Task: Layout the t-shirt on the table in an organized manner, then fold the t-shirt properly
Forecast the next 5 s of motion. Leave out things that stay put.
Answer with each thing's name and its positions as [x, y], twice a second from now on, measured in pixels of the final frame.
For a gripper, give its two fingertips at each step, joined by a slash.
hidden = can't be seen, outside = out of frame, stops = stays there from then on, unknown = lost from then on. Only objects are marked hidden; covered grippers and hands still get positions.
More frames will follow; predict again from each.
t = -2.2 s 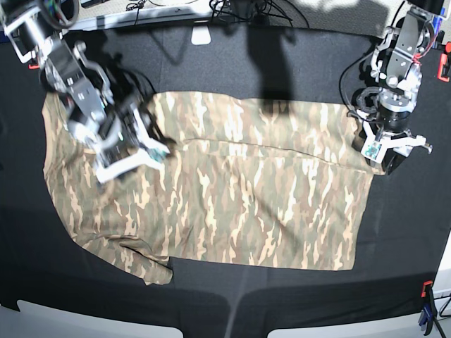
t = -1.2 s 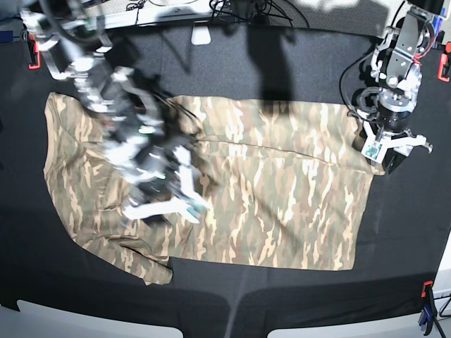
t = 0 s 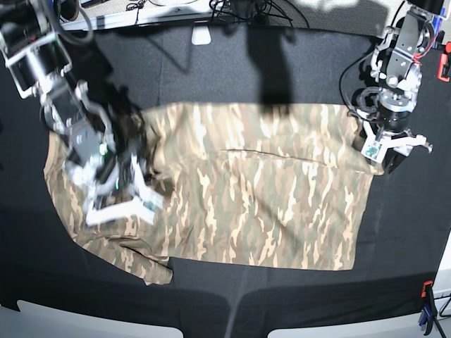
camouflage t-shirt: [204, 185] [204, 184] [204, 184] [204, 184] [204, 184] [204, 184] [204, 184] [204, 184] [204, 183] [204, 171] [205, 151]
robot's left gripper: [389, 171]/[375, 165] [389, 171]/[375, 165] [398, 174]/[386, 164] [371, 108]/[365, 94] [379, 120]/[374, 106] [377, 122]/[371, 111] [372, 118]/[371, 118] [372, 118]/[371, 118] [381, 121]/[381, 121] [379, 99]/[378, 99] [391, 66]/[391, 65]
robot's right gripper: [131, 199]/[118, 219] [156, 230]/[137, 246] [180, 226]/[159, 243] [179, 203]/[158, 220] [179, 188]/[159, 205] [181, 158]/[161, 176] [115, 106]/[102, 126] [82, 114]/[74, 126] [66, 111]/[66, 112] [52, 95]/[52, 95] [49, 68]/[48, 69]

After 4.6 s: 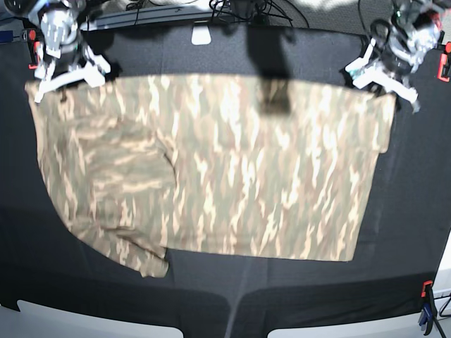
camouflage t-shirt: [204, 168] [205, 147] [206, 134] stops
robot's left gripper: [384, 95]/[383, 95] [392, 64]/[391, 64] [391, 65]/[391, 65] [415, 64]/[407, 53] [421, 103]/[409, 93] [381, 230]/[366, 221] [363, 256]/[352, 257] [364, 222]/[355, 226] [340, 228]/[330, 230] [341, 231]/[331, 233] [338, 239]/[338, 239]
robot's right gripper: [52, 87]/[52, 88] [49, 62]/[49, 63] [48, 50]/[47, 51] [38, 47]/[30, 63] [71, 66]/[57, 83] [74, 102]/[51, 109] [85, 106]/[61, 106] [100, 100]/[76, 98] [101, 100]/[77, 99] [98, 103]/[74, 103] [107, 147]/[83, 150]

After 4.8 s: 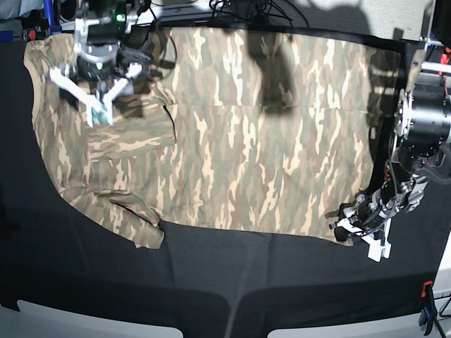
camouflage t-shirt: [206, 132] [206, 132] [206, 132] [206, 132] [206, 134] [206, 134] [206, 134] [207, 134] [207, 127] [208, 113] [209, 102]
robot's left gripper: [338, 237]/[338, 237] [338, 239]/[338, 239] [338, 239]/[338, 239] [338, 239]/[338, 239] [336, 244]/[336, 244] [344, 244]/[344, 244] [344, 244]/[344, 244] [344, 244]/[344, 244] [353, 226]/[353, 226] [348, 190]/[348, 189] [345, 164]/[345, 164]
robot's right gripper: [101, 110]/[76, 111] [108, 198]/[85, 198] [119, 224]/[103, 227] [122, 214]/[117, 215] [113, 239]/[113, 239] [115, 234]/[100, 237] [114, 213]/[99, 216] [108, 229]/[108, 229] [120, 212]/[120, 212] [103, 164]/[103, 165] [122, 151]/[102, 158]

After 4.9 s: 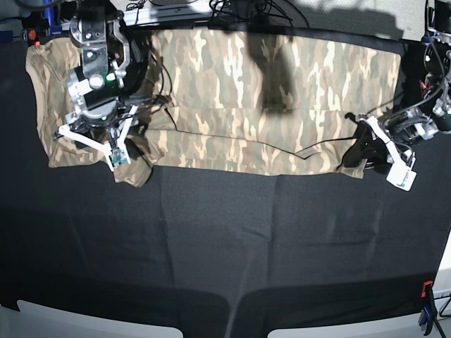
robot's right gripper: [111, 138]/[91, 145] [133, 202]/[111, 208] [136, 183]/[119, 189] [137, 182]/[120, 188] [131, 191]/[131, 191] [127, 185]/[112, 191] [111, 178]/[98, 179] [119, 171]/[110, 172] [112, 190]/[102, 192] [117, 196]/[104, 198] [115, 185]/[101, 187]

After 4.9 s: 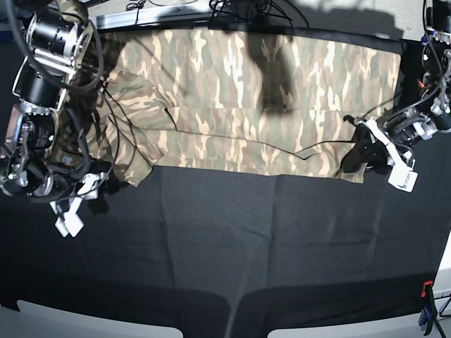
robot's left gripper: [345, 170]/[345, 170] [345, 170]/[345, 170] [345, 170]/[345, 170] [345, 170]/[345, 170] [345, 170]/[345, 170] [345, 170]/[345, 170] [345, 169]/[345, 169] [345, 168]/[345, 168] [345, 169]/[345, 169] [355, 163]/[354, 163] [356, 160]/[356, 160]
robot's right gripper: [112, 188]/[98, 189] [127, 175]/[113, 176] [139, 167]/[126, 169] [142, 179]/[133, 182] [138, 177]/[130, 179] [135, 178]/[135, 178] [146, 182]/[146, 182] [160, 111]/[160, 112] [93, 75]/[92, 76] [64, 74]/[63, 74] [46, 71]/[46, 71]

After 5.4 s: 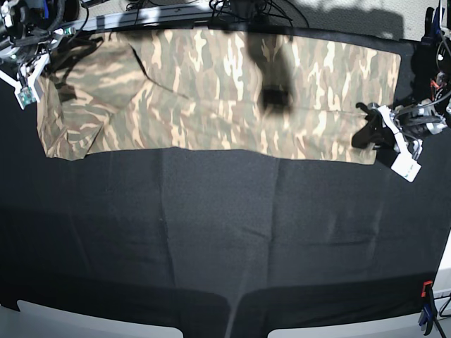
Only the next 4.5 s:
robot's left gripper: [354, 145]/[354, 145] [354, 143]/[354, 143] [359, 144]/[351, 138] [347, 124]/[346, 124] [369, 104]/[368, 103] [368, 87]/[368, 87] [368, 94]/[367, 94] [370, 83]/[370, 83] [372, 61]/[368, 57] [371, 68]/[367, 63]
robot's right gripper: [43, 68]/[42, 68] [53, 60]/[52, 60] [54, 60]/[53, 60] [54, 60]/[53, 60] [54, 60]/[53, 60] [41, 57]/[41, 57] [36, 70]/[36, 70] [36, 72]/[36, 72] [36, 71]/[36, 72] [18, 72]/outside

